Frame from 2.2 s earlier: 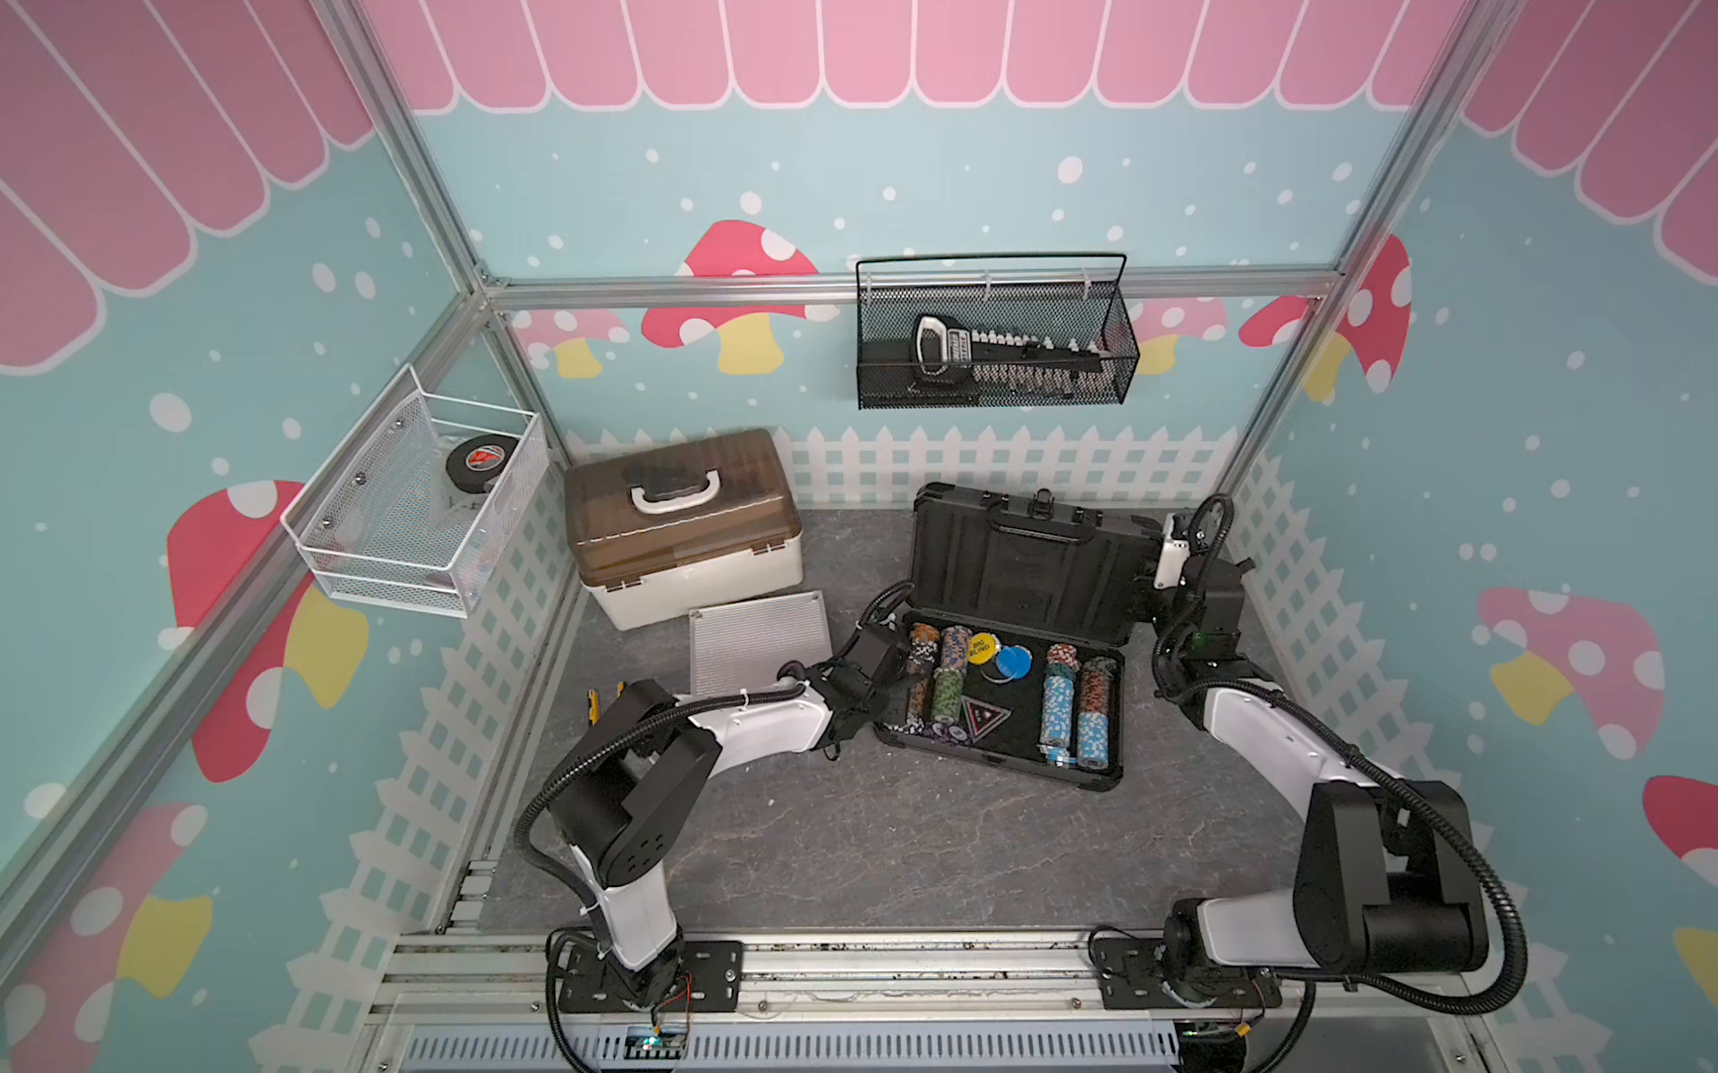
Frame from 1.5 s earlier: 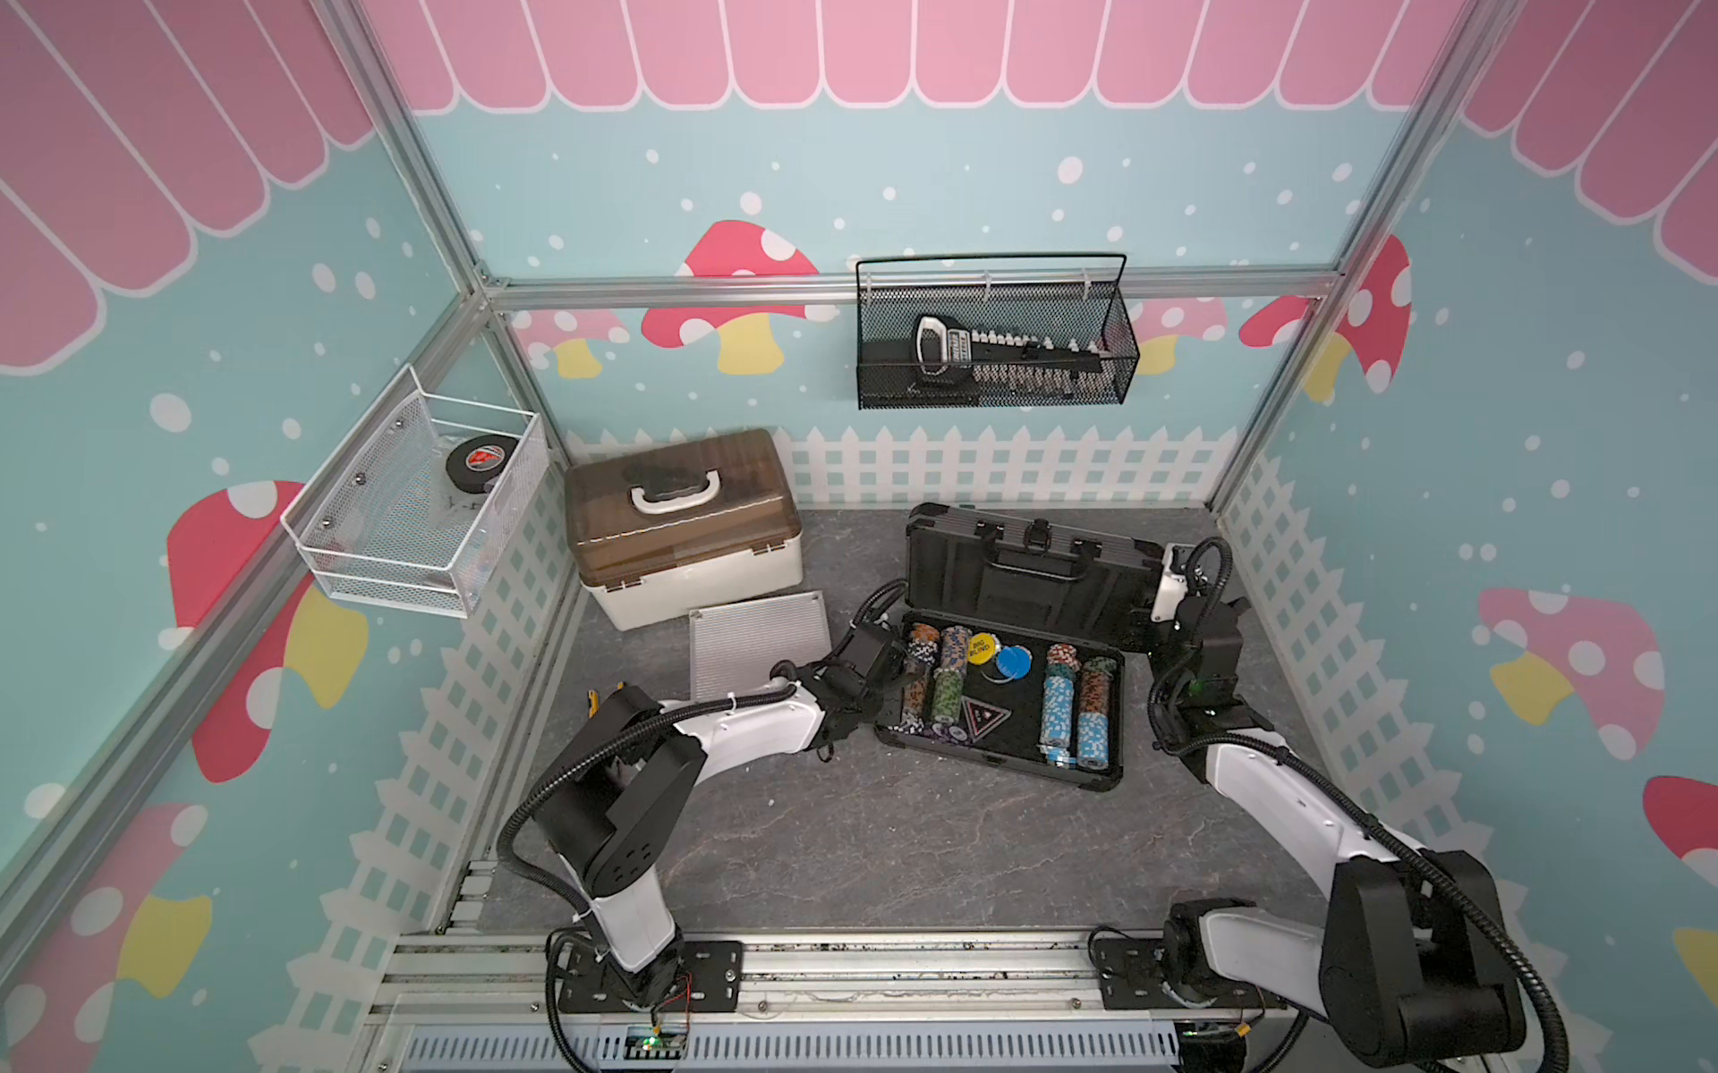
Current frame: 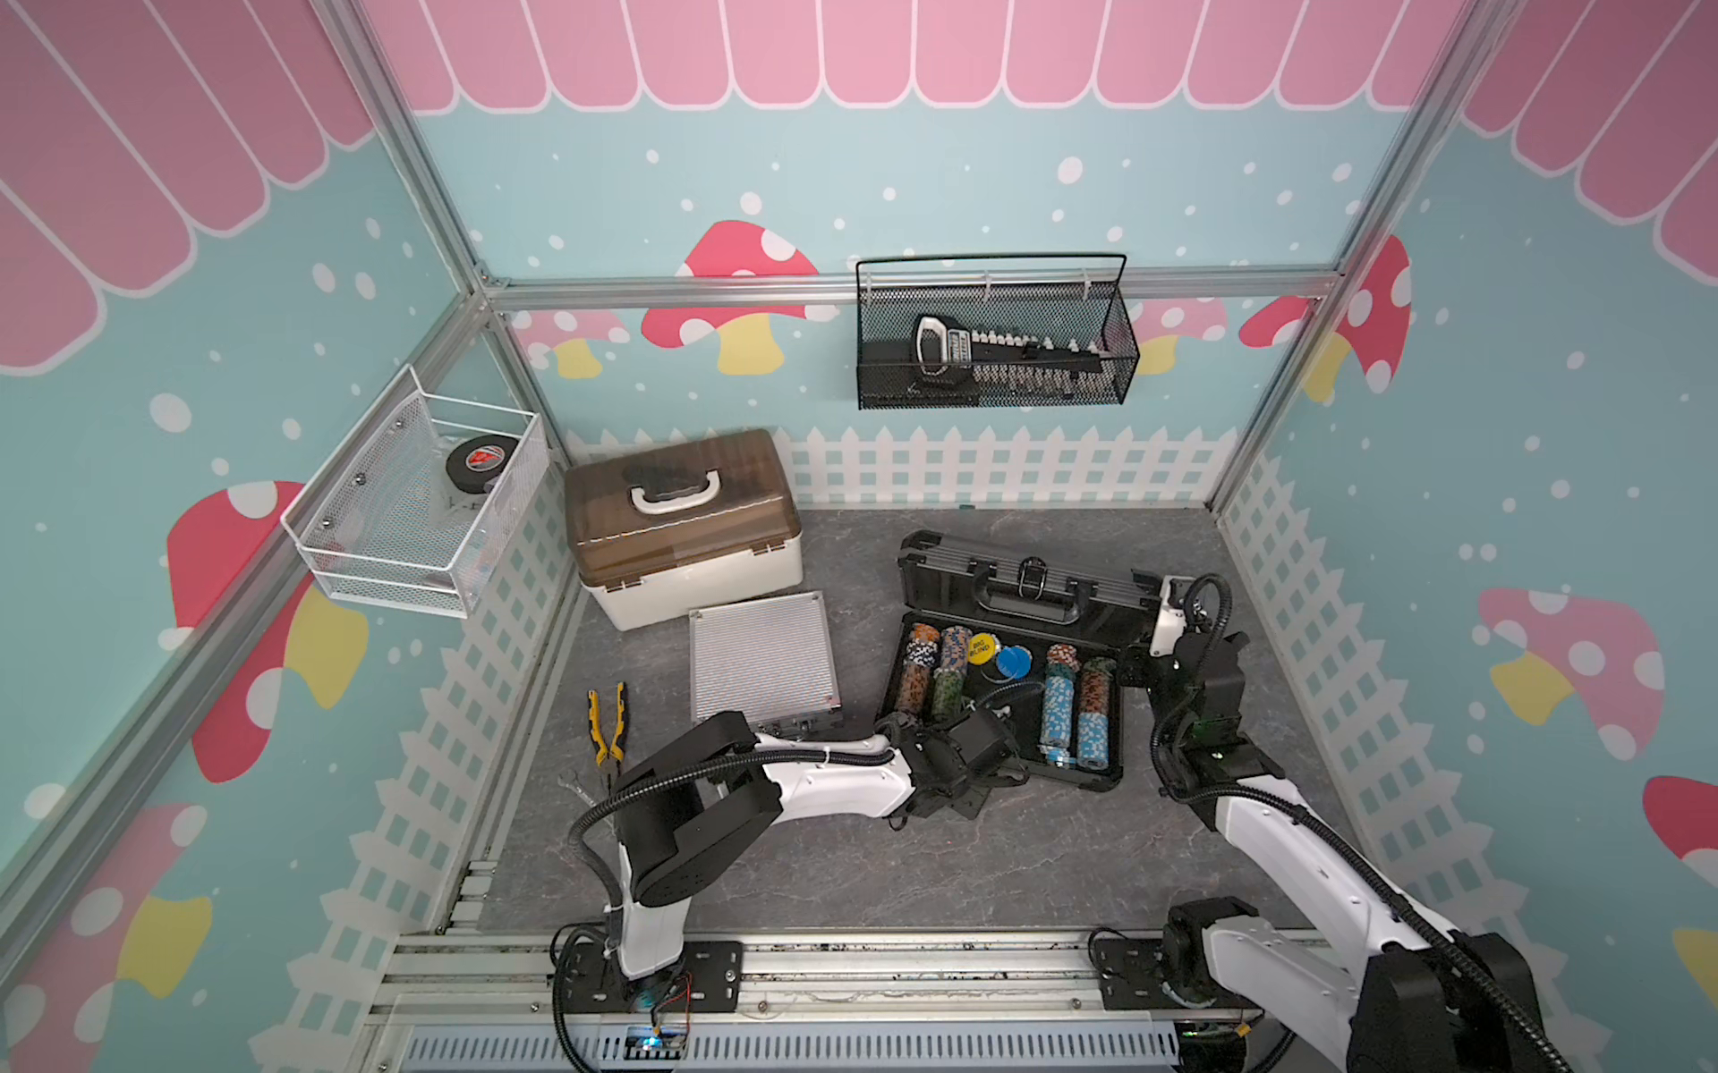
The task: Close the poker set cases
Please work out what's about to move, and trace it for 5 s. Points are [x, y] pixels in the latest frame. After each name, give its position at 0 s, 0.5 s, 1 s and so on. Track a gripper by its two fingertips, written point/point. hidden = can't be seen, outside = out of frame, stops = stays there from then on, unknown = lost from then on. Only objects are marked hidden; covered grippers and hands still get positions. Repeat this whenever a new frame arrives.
robot's left gripper: [958, 763]/[974, 773] [961, 763]/[975, 771] [960, 713]/[973, 719] [973, 713]/[987, 719] [979, 666]/[1016, 681] [974, 652]/[1014, 669] [964, 648]/[999, 669] [972, 629]/[1010, 657] [1003, 628]/[1039, 654] [996, 644]/[1031, 668] [995, 628]/[1032, 648]

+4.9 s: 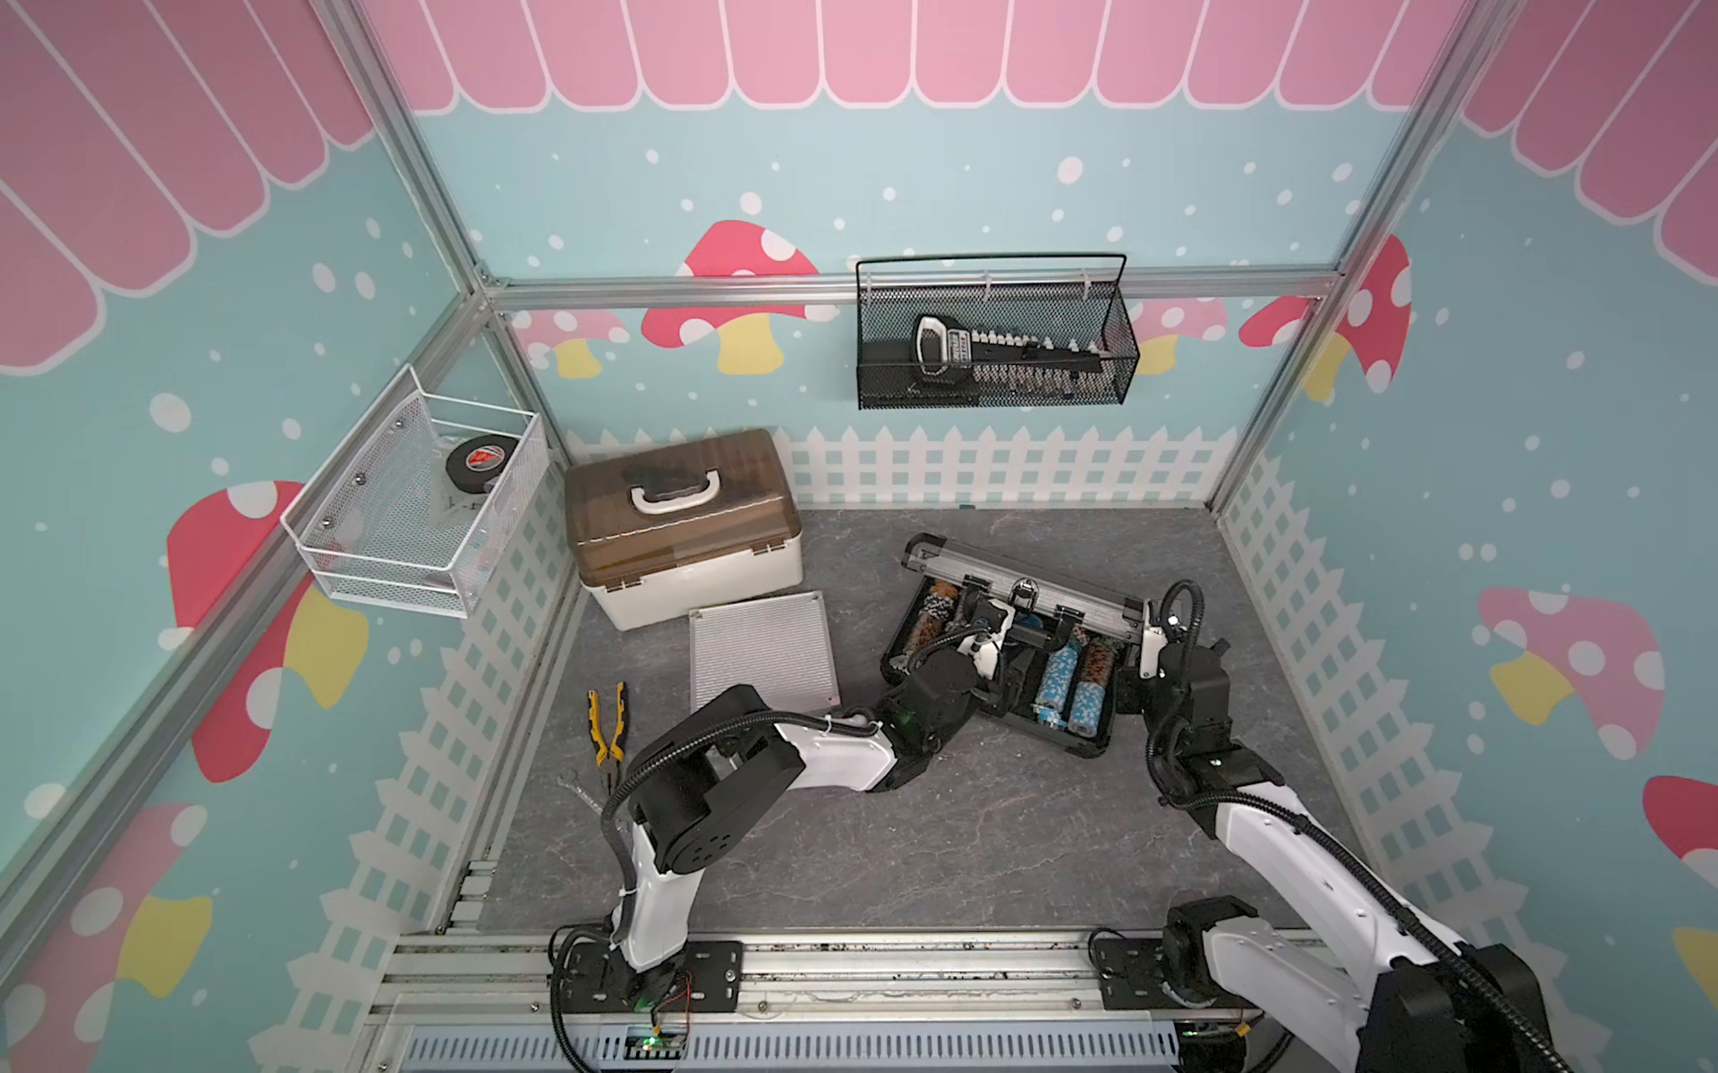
robot's left gripper: [996, 629]/[1033, 649] [992, 633]/[1030, 652] [985, 642]/[1022, 662] [979, 648]/[1015, 667] [978, 651]/[1014, 670] [963, 661]/[999, 681] [925, 651]/[965, 670] [930, 626]/[972, 642] [934, 605]/[975, 620] stops
robot's right gripper: [1142, 648]/[1147, 649] [1137, 674]/[1154, 675] [1112, 689]/[1131, 689] [1069, 689]/[1087, 686] [1029, 670]/[1044, 668] [1022, 673]/[1033, 671] [1020, 696]/[1030, 695] [1016, 721]/[1024, 719] [1008, 720]/[1026, 715] [999, 724]/[1015, 719] [999, 732]/[1018, 726]

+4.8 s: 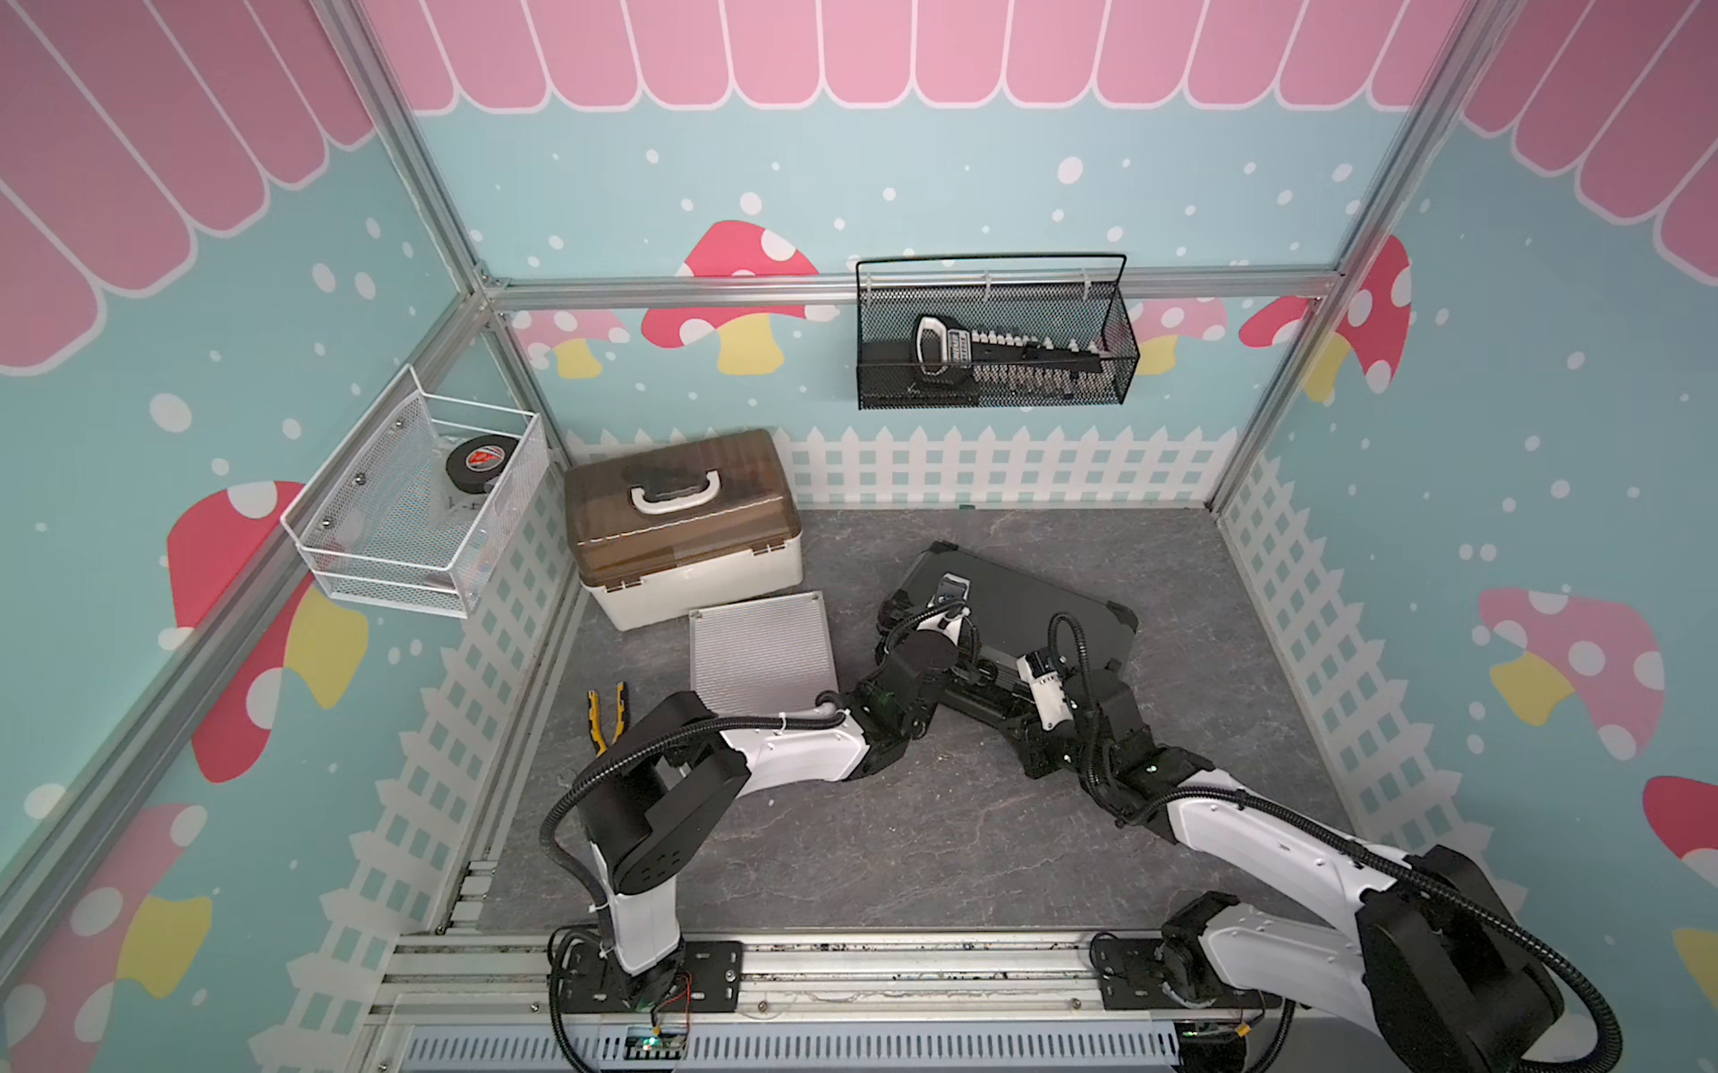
robot's left gripper: [933, 604]/[973, 619] [932, 608]/[972, 622] [926, 615]/[965, 627] [895, 622]/[938, 629] [890, 592]/[936, 597] stops
robot's right gripper: [999, 725]/[1016, 720] [1000, 745]/[1022, 737] [991, 741]/[1015, 729] [983, 669]/[1014, 656] [983, 684]/[1015, 671] [1016, 673]/[1060, 663] [1086, 662]/[1141, 665] [1067, 657]/[1118, 663] [1070, 650]/[1127, 661] stops

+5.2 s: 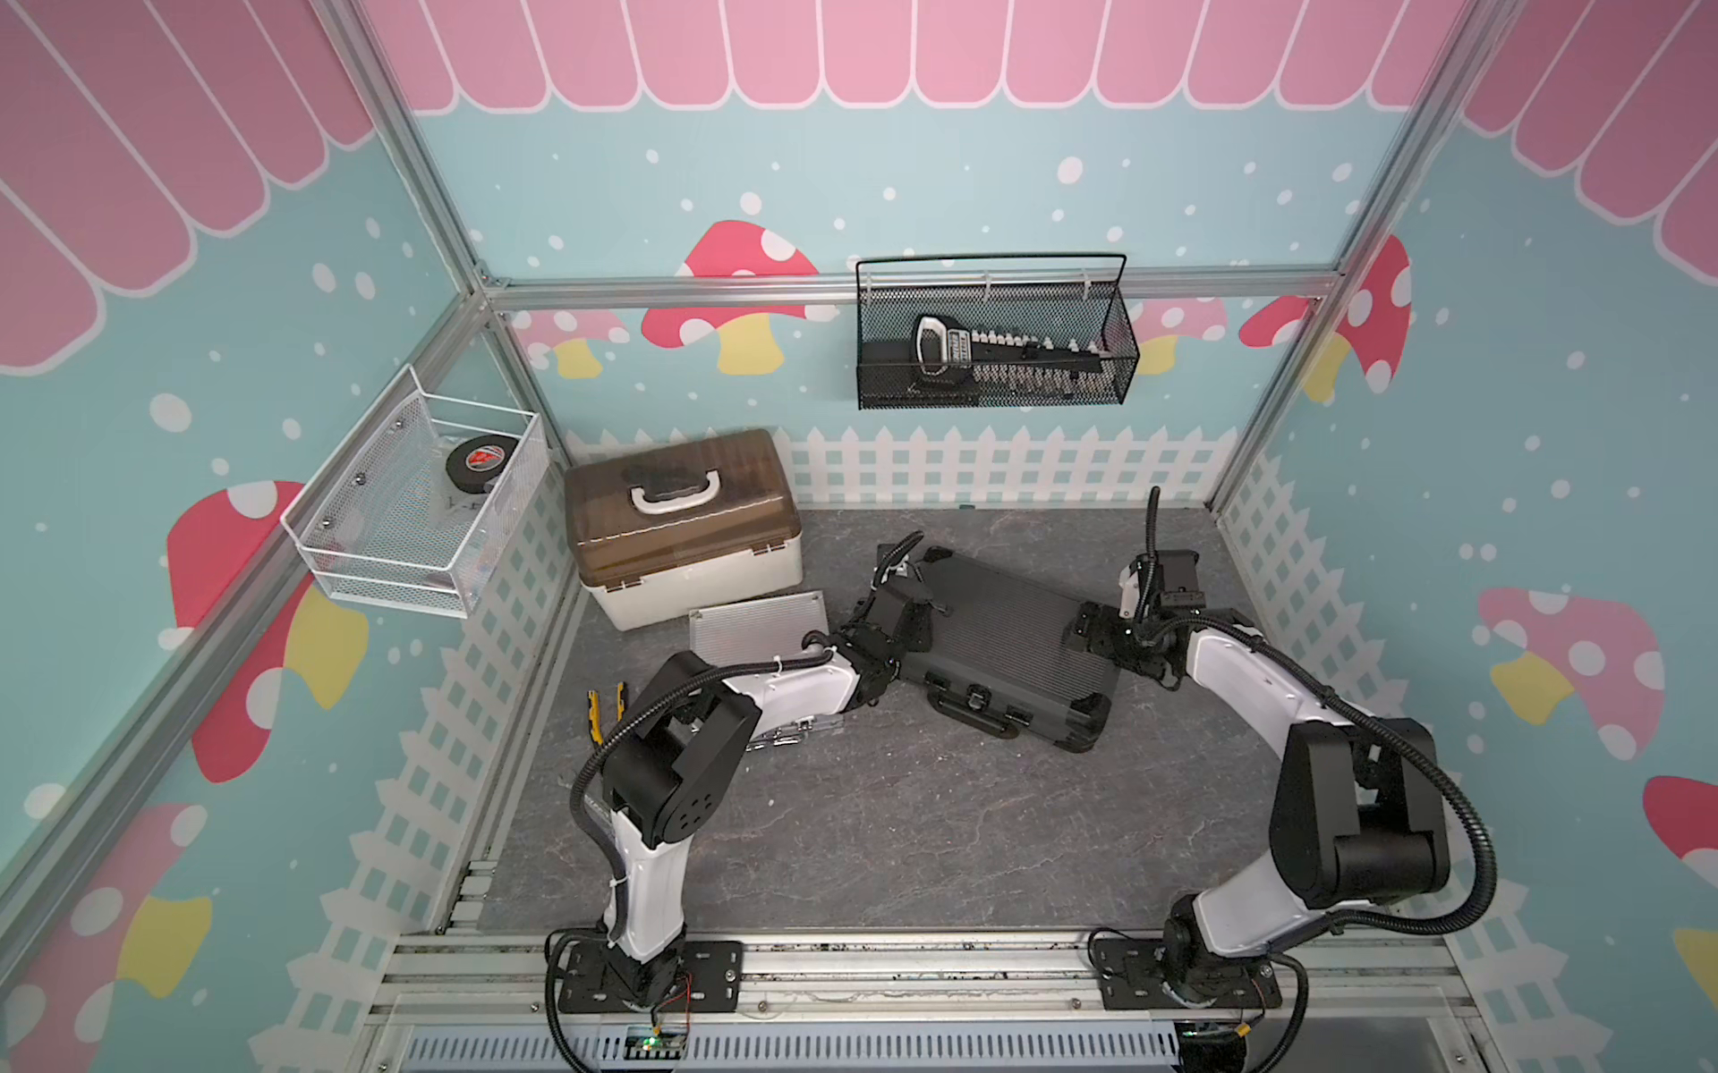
robot's right gripper: [1064, 634]/[1117, 655] [1051, 616]/[1105, 624] [1003, 670]/[1057, 646] [975, 698]/[1021, 659] [965, 704]/[1005, 656] [964, 695]/[999, 645] [966, 690]/[999, 643] [967, 689]/[996, 647] stops

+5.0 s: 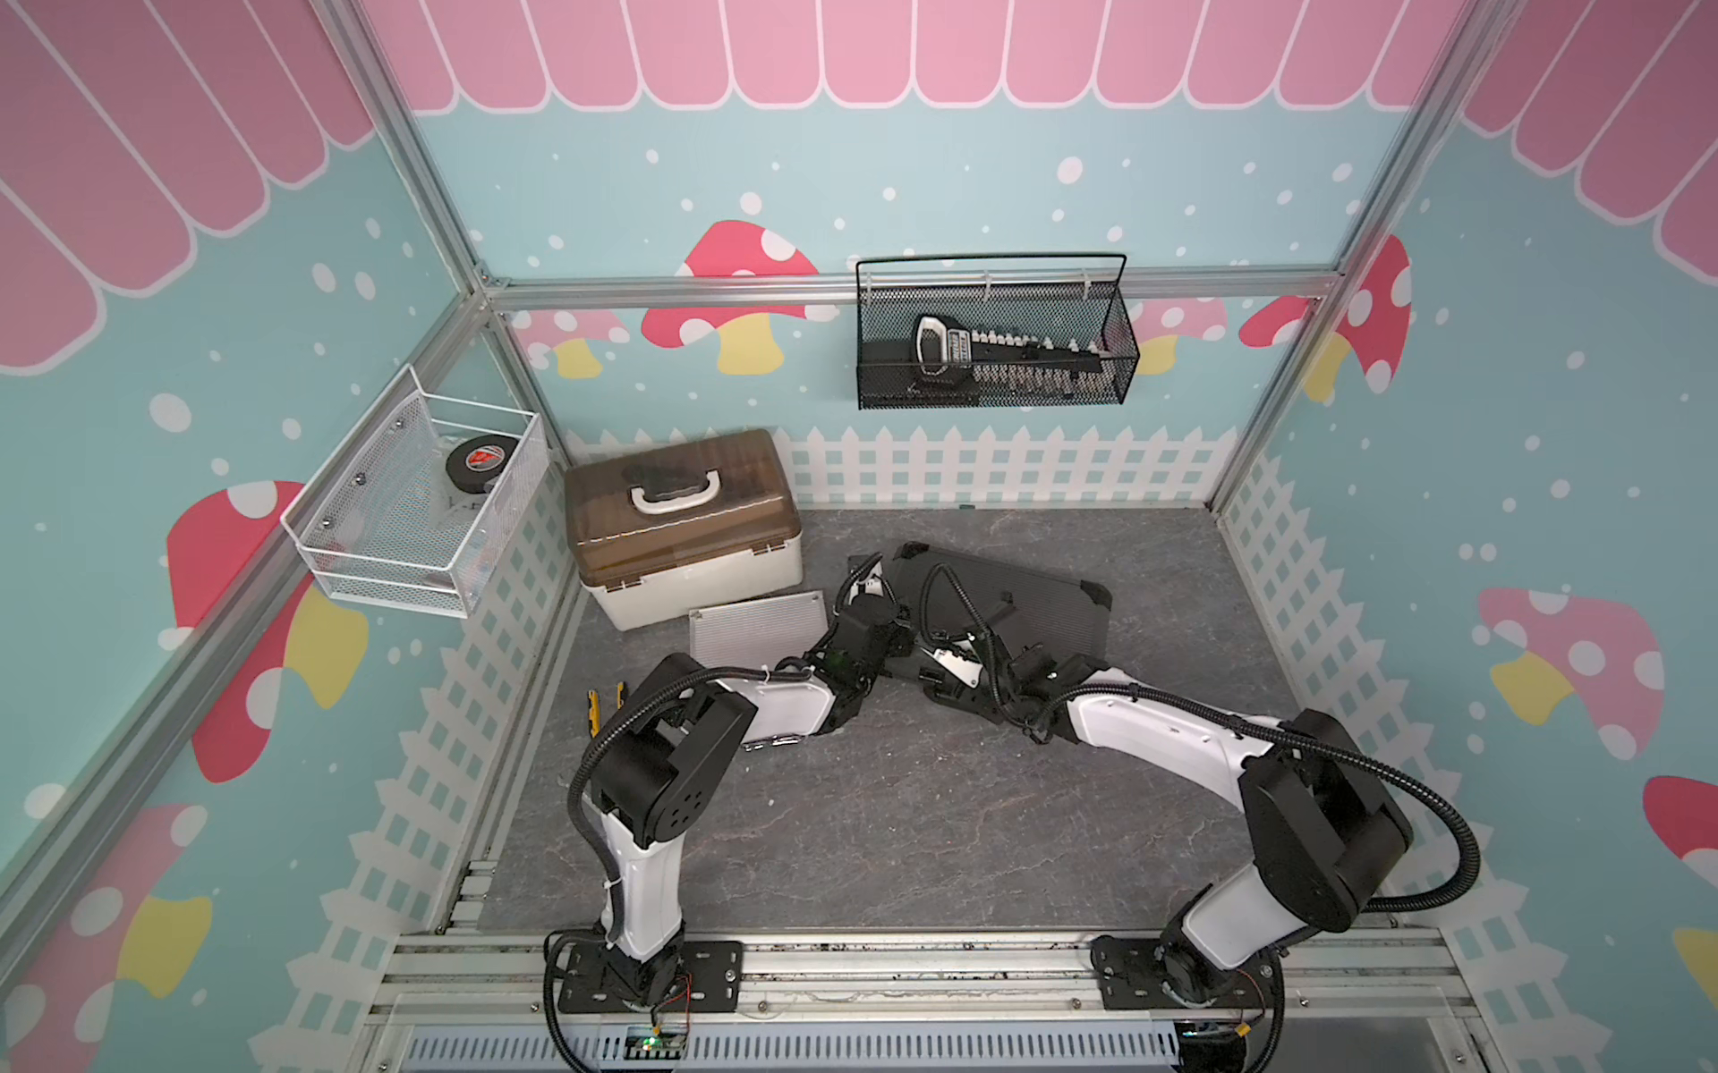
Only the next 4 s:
robot's left gripper: [876, 605]/[909, 605] [876, 605]/[909, 605] [875, 606]/[909, 605] [875, 607]/[909, 607] [869, 618]/[905, 620] [757, 620]/[812, 616] [645, 658]/[702, 638] stops
robot's right gripper: [967, 684]/[985, 654] [967, 672]/[983, 649] [964, 660]/[972, 649] [1003, 621]/[1023, 610] [1074, 647]/[1116, 639] [1116, 660]/[1177, 661] [1116, 656]/[1175, 657] [1120, 650]/[1190, 654] [1120, 649]/[1190, 653]

